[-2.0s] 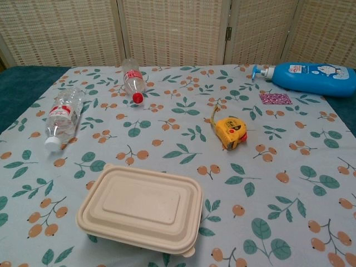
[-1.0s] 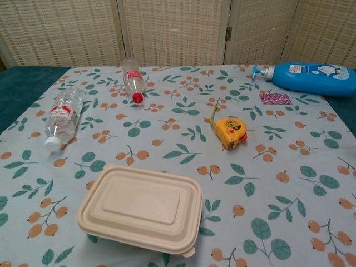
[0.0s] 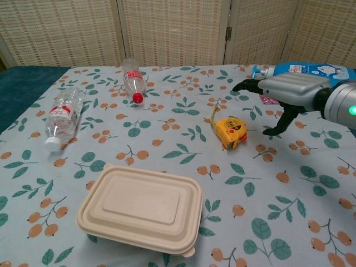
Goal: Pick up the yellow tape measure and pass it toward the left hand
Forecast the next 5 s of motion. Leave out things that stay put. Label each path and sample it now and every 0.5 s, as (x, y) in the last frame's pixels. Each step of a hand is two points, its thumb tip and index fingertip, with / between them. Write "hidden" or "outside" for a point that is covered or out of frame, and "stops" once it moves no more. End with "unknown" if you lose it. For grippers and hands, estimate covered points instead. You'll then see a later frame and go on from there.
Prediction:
yellow tape measure: (230, 132) (230, 132) (230, 131) (230, 131) (237, 135) (249, 141) (251, 142) (251, 142) (251, 142) (251, 142) (250, 139)
right robot hand: (264, 132)/(233, 90) (237, 140)/(207, 99) (214, 136)/(188, 95) (220, 127)/(196, 94) (232, 134)/(208, 102) (257, 146)/(232, 108) (270, 152)/(253, 114) (265, 154)/(253, 122) (258, 155)/(251, 127) (255, 155)/(251, 129) (253, 153)/(250, 125)

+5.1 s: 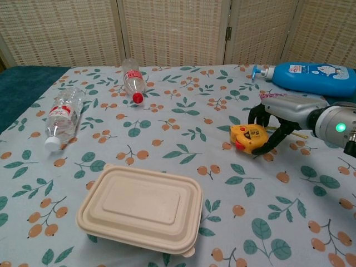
yellow tape measure: (249, 138) (224, 115) (196, 93) (177, 85) (169, 92) (169, 95) (171, 98) (173, 101) (176, 103) (177, 103) (187, 103)
left robot hand: outside outside (53, 96)/(81, 38) (101, 98)/(132, 46) (121, 106)/(154, 59) (128, 113)/(161, 70) (130, 117)/(160, 78) (131, 114)/(154, 83) (131, 108)/(145, 86) (136, 98)/(137, 90) (132, 93)/(130, 89)
right robot hand: (253, 152)/(249, 125) (229, 133)/(225, 100) (199, 113)/(200, 80) (178, 106)/(182, 74) (171, 114)/(173, 79) (171, 117)/(173, 81) (173, 119)/(175, 83) (176, 121)/(177, 86) (179, 123)/(180, 88) (180, 123)/(181, 89) (190, 123)/(190, 89)

